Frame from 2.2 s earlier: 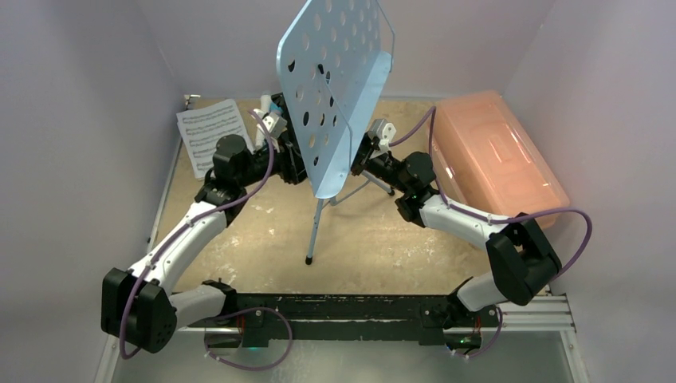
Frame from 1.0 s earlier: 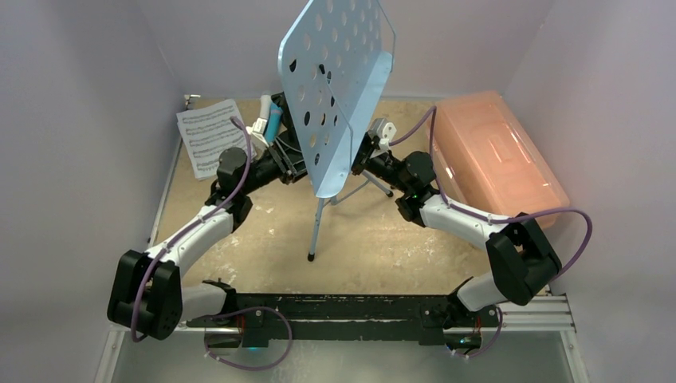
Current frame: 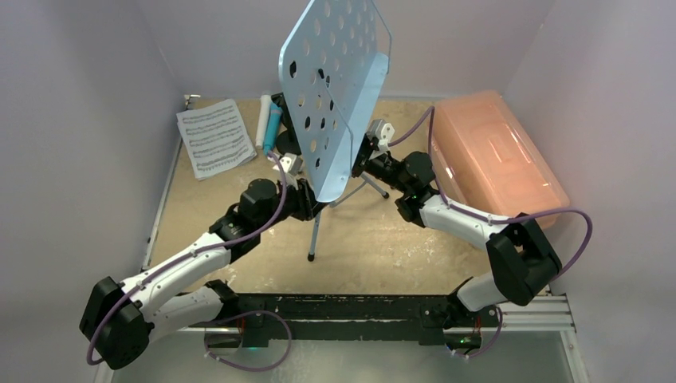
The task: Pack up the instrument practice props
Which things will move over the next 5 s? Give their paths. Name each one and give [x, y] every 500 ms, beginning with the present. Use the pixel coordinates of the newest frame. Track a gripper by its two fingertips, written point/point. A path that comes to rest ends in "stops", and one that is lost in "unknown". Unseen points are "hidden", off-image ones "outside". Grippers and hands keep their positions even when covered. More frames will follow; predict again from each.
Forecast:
light blue music stand: [334, 116] [341, 114] [339, 114] [334, 113] [326, 110] [324, 108] [320, 106] [322, 112] [331, 117] [333, 121] [331, 125]
robot's left gripper: [322, 197]/[328, 199] [330, 196]/[332, 198] [331, 193]/[334, 195] [327, 192]/[330, 195] [326, 190]/[328, 192] [328, 183]/[331, 186] [329, 181]/[332, 184] [327, 182]/[331, 186] [307, 163]/[329, 179] [311, 168]/[335, 185] [322, 165]/[345, 182]
robot's right gripper: [322, 147]/[325, 143] [325, 147]/[328, 142] [328, 144]/[331, 140] [323, 142]/[327, 135] [321, 126]/[325, 119] [318, 130]/[322, 121] [314, 132]/[319, 121] [317, 135]/[320, 128] [323, 141]/[326, 133] [323, 142]/[326, 135] [322, 150]/[326, 143]

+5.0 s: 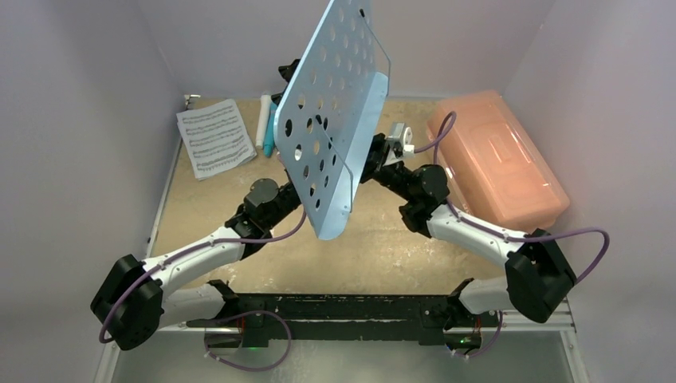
light blue music stand: [331, 125] [332, 121] [334, 123] [327, 124] [321, 126] [321, 128] [336, 122] [338, 123] [341, 133] [343, 136] [346, 141]
robot's left gripper: [321, 166]/[345, 183] [331, 165]/[354, 181] [332, 170]/[349, 181] [332, 171]/[344, 180] [332, 173]/[344, 182] [333, 179]/[344, 189] [329, 185]/[340, 194] [315, 189]/[328, 196] [314, 190]/[326, 195] [326, 192]/[336, 195] [335, 191]/[343, 191]
robot's right gripper: [322, 150]/[326, 143] [327, 147]/[331, 141] [328, 150]/[333, 143] [323, 151]/[328, 145] [320, 156]/[325, 147] [314, 166]/[317, 159] [318, 158]/[322, 153] [312, 153]/[316, 150] [316, 152]/[320, 151] [330, 154]/[334, 154] [335, 153]/[340, 154]

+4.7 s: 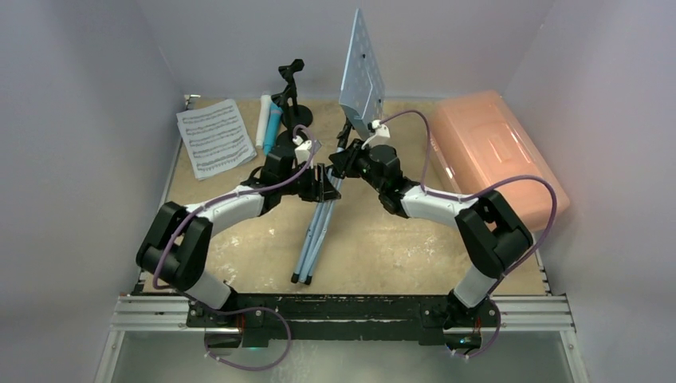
light blue music stand: [344, 138] [346, 143] [346, 149] [347, 153] [351, 157] [356, 162] stops
robot's left gripper: [330, 193]/[339, 194] [342, 190]/[349, 189] [338, 194]/[346, 192] [335, 197]/[344, 196] [334, 199]/[344, 198] [298, 184]/[309, 184] [252, 167]/[278, 167] [218, 174]/[250, 173] [183, 183]/[219, 179] [162, 187]/[201, 181] [152, 191]/[193, 184]
robot's right gripper: [333, 155]/[337, 155] [341, 153]/[346, 154] [340, 157]/[345, 157] [339, 160]/[344, 161] [345, 165]/[350, 166] [355, 168]/[361, 169] [352, 167]/[362, 169] [351, 152]/[373, 156] [398, 141]/[427, 146] [457, 154]/[489, 164] [483, 168]/[517, 181]

